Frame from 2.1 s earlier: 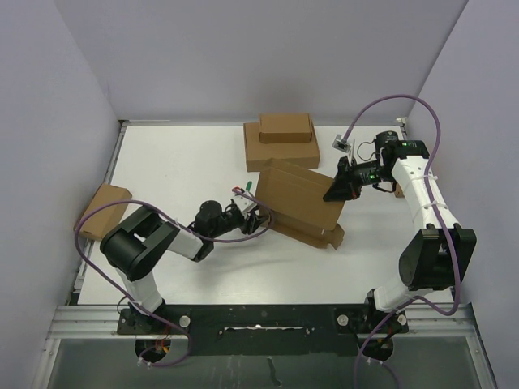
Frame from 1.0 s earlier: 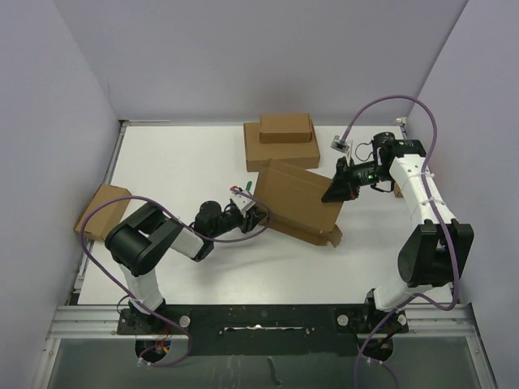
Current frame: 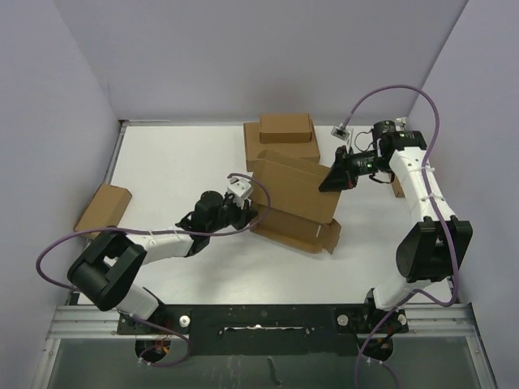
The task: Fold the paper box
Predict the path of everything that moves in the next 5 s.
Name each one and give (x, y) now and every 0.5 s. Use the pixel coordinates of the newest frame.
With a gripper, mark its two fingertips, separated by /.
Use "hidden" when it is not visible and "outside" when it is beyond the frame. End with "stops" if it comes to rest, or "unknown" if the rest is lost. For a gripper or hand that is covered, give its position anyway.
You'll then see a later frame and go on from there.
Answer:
brown cardboard box with hinged lid: (294, 203) (291, 209) (289, 216) (286, 222) (285, 223) (285, 224) stops
robot's left gripper: (255, 211)/(257, 212) (249, 224)/(251, 225) (247, 228)/(249, 229) (245, 228)/(247, 229) stops
robot's right gripper: (320, 188)/(320, 187) (317, 199)/(317, 198) (316, 202)/(316, 202) (315, 202)/(315, 202) (316, 202)/(316, 202) (315, 203)/(315, 202) (313, 206)/(314, 205) stops

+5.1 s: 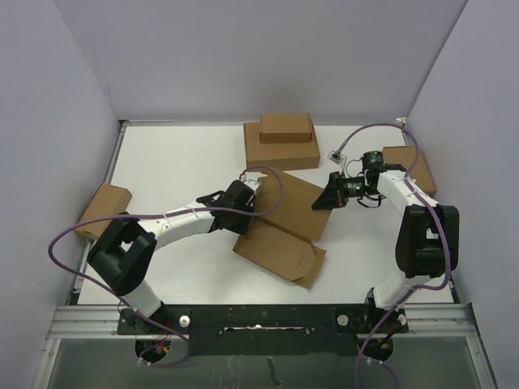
brown cardboard box with hinged lid: (284, 227) (283, 229) (284, 229) (290, 225) (295, 222) (295, 222) (294, 221) (291, 217) (290, 219) (290, 219) (287, 225)
robot's left gripper: (240, 227)/(246, 229) (238, 235)/(242, 237) (237, 235)/(244, 237) (226, 211)/(240, 212) (226, 203)/(239, 202) (231, 214)/(245, 216) (234, 183)/(245, 186) (244, 177)/(252, 185) (246, 184)/(251, 190) (255, 190)/(255, 191) (251, 201)/(252, 201)
robot's right gripper: (313, 207)/(313, 206) (313, 207)/(313, 207) (313, 207)/(313, 207) (319, 206)/(319, 206) (327, 204)/(328, 203) (327, 204)/(327, 203) (320, 201)/(321, 200) (313, 194)/(313, 193) (312, 195)/(312, 194) (312, 195)/(312, 194) (313, 197)/(315, 189)

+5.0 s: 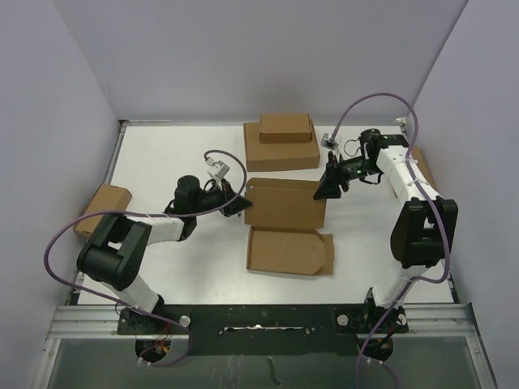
brown cardboard box with hinged lid: (287, 226) (292, 215) (294, 214) (296, 215) (298, 216) (298, 217) (298, 219) (296, 221) (295, 223) stops
robot's left gripper: (251, 201)/(252, 202) (254, 196)/(255, 197) (261, 185)/(262, 185) (262, 187)/(264, 188) (249, 185)/(256, 187) (239, 191)/(248, 188) (249, 197)/(259, 192) (256, 196)/(263, 193) (261, 192)/(262, 192) (257, 197)/(258, 197) (255, 199)/(256, 199)
robot's right gripper: (314, 197)/(316, 189) (334, 200)/(340, 192) (338, 205)/(346, 198) (339, 209)/(348, 203) (340, 210)/(349, 205) (338, 212)/(347, 208) (337, 211)/(345, 207) (337, 211)/(345, 207) (337, 210)/(345, 206) (342, 199)/(349, 196) (328, 203)/(333, 201)

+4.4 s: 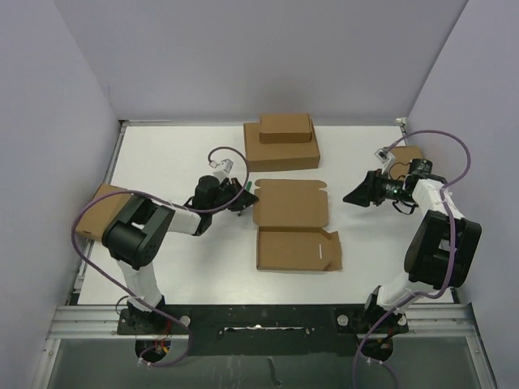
brown cardboard box with hinged lid: (294, 225) (293, 225) (292, 225) (292, 226) (289, 227) (286, 228) (285, 229) (286, 231) (283, 231) (276, 228) (275, 224)
robot's left gripper: (256, 198)/(258, 198) (255, 199)/(256, 199) (255, 198)/(256, 198) (250, 197)/(255, 198) (228, 160)/(246, 175) (269, 171)/(278, 188) (282, 182)/(287, 192) (284, 191)/(285, 194) (285, 192)/(285, 193) (269, 200)/(269, 201) (259, 188)/(260, 189)
robot's right gripper: (343, 199)/(351, 196) (330, 201)/(336, 199) (319, 211)/(322, 210) (318, 211)/(319, 211) (317, 206)/(317, 205) (310, 208)/(310, 207) (309, 209)/(309, 208) (308, 209)/(309, 208) (308, 209)/(309, 208) (326, 205)/(330, 197) (320, 208)/(321, 207)

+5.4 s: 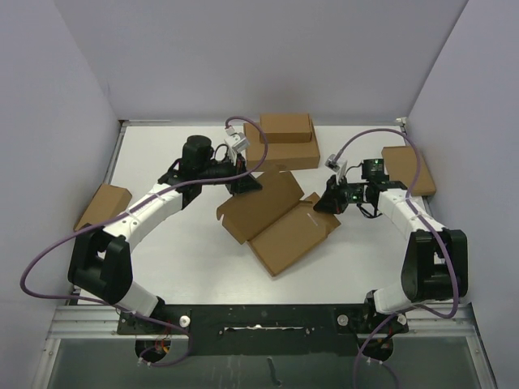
robot's right gripper: (315, 207)/(315, 206) (316, 202)/(317, 201) (307, 204)/(308, 203) (303, 208)/(303, 207) (317, 200)/(318, 199) (312, 206)/(312, 205) (304, 211)/(305, 210) (323, 203)/(324, 200) (333, 215)/(334, 214) (323, 226)/(323, 225) (320, 227)/(320, 225)

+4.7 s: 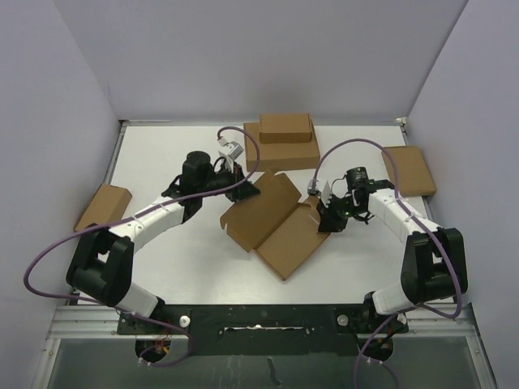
brown cardboard box with hinged lid: (276, 224) (279, 218) (280, 216) (280, 216) (281, 207) (281, 203) (279, 210) (278, 217) stops
robot's left gripper: (259, 190)/(260, 190) (265, 184)/(265, 185) (265, 182)/(266, 183) (265, 182)/(266, 183) (266, 172)/(266, 173) (271, 165)/(272, 166) (274, 172)/(275, 173) (273, 178)/(274, 179) stops
robot's right gripper: (320, 230)/(320, 229) (332, 206)/(338, 198) (332, 205)/(338, 200) (328, 208)/(330, 206) (328, 197)/(329, 196) (323, 197)/(324, 196) (320, 206)/(321, 205) (316, 210)/(319, 209) (328, 206)/(329, 206) (327, 217)/(328, 217) (316, 218)/(318, 217)

